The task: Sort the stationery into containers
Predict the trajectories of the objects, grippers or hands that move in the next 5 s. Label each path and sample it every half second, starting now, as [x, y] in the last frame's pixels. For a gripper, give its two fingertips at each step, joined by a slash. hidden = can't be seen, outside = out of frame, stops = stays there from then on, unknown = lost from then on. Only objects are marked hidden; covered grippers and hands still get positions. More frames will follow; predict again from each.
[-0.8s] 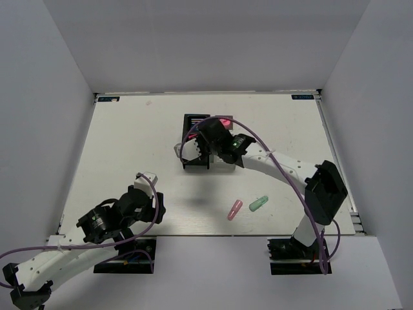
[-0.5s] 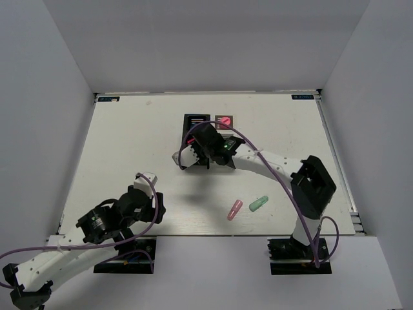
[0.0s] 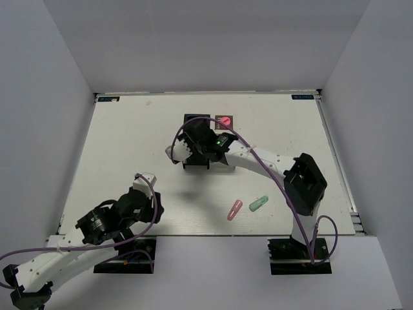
pink translucent tube: [235, 210] [235, 210] [235, 210] [235, 210] [234, 210] hidden hidden hidden [225, 147] hidden [226, 148]
robot's left gripper: [150, 205]/[163, 209] [172, 200]/[183, 205] [218, 201]/[231, 212] [235, 203]/[245, 212] [237, 202]/[241, 205] [244, 172]/[249, 176] [227, 117]/[232, 119] [220, 123]/[226, 124] [217, 128]/[230, 132] [220, 130]/[233, 135] [157, 177]/[173, 182]
robot's right gripper: [201, 135]/[196, 126] [231, 129]/[235, 123] [262, 173]/[269, 171] [265, 175]/[271, 174] [266, 173]/[276, 173] [271, 182]/[271, 182] [268, 199]/[268, 196] [267, 205]/[266, 191] [267, 204]/[268, 187] [273, 199]/[270, 189] [264, 205]/[257, 194]

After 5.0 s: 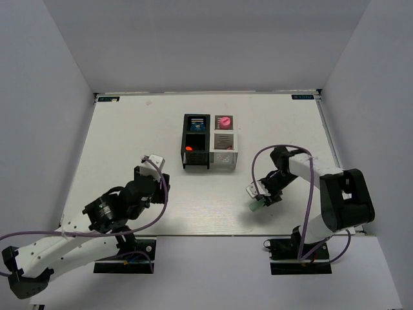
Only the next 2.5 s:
green translucent tube: [259, 203] [257, 204] hidden hidden [225, 146] [225, 147]
robot's left gripper: [153, 180]/[169, 185] [140, 188]/[156, 191] [137, 191]/[153, 193] [137, 191]/[153, 194] [137, 191]/[153, 194] [136, 190]/[158, 195]
robot's right gripper: [263, 205]/[256, 195] [258, 207]/[255, 203] [245, 161]/[243, 156] [231, 139]/[228, 135] [229, 137]/[223, 129] [236, 142]/[253, 126]

